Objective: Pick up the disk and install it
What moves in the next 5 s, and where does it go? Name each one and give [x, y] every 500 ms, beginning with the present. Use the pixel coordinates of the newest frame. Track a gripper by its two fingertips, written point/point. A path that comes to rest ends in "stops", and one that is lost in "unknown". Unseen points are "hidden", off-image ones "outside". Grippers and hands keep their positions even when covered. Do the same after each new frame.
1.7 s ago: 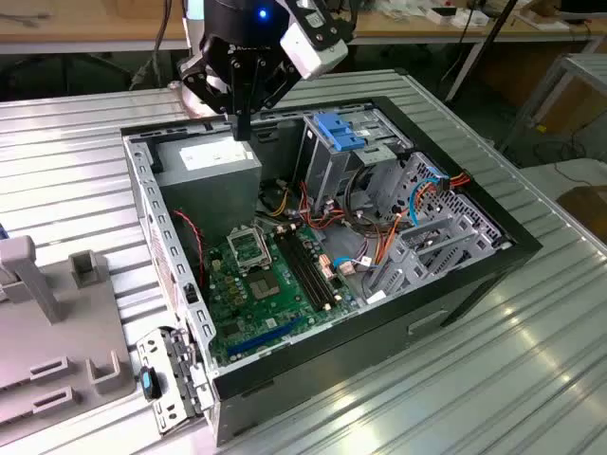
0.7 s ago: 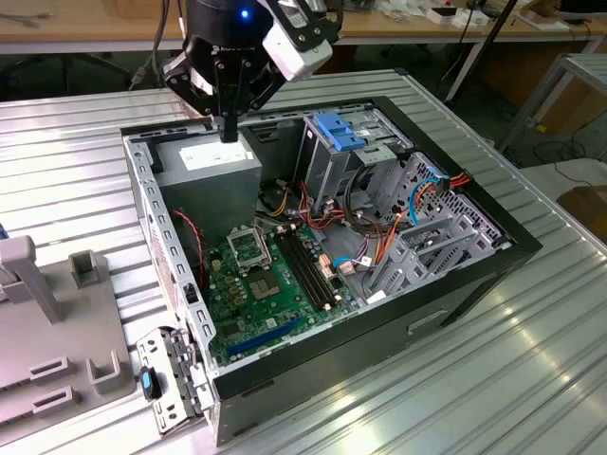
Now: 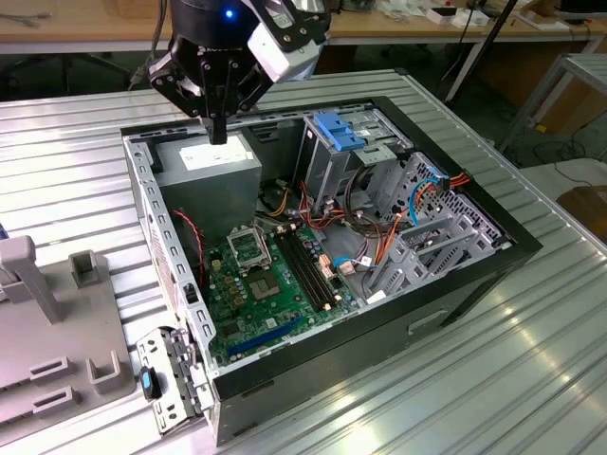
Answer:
gripper: [218, 140]/[218, 140] [212, 142]/[211, 142] [206, 142]/[205, 142] [200, 143]/[199, 143] [194, 144]/[194, 144] [186, 146]/[185, 146] [179, 147]/[178, 147] [169, 148]/[168, 149] [161, 150]/[160, 150] [148, 152]/[147, 152] [128, 152]/[128, 152]

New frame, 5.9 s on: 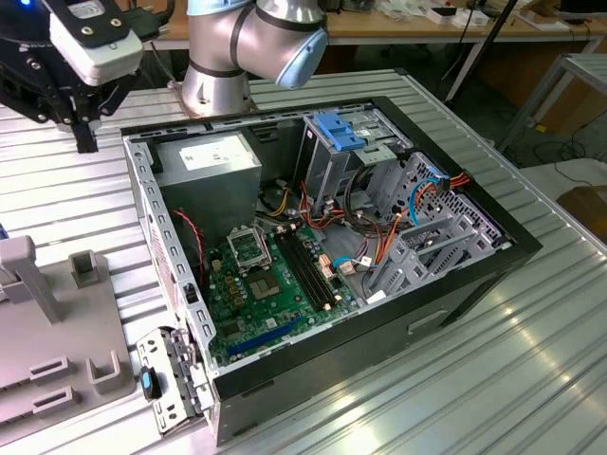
gripper: [90, 149]/[89, 149] [57, 153]/[56, 153] [19, 159]/[18, 159] outside outside outside outside outside stops

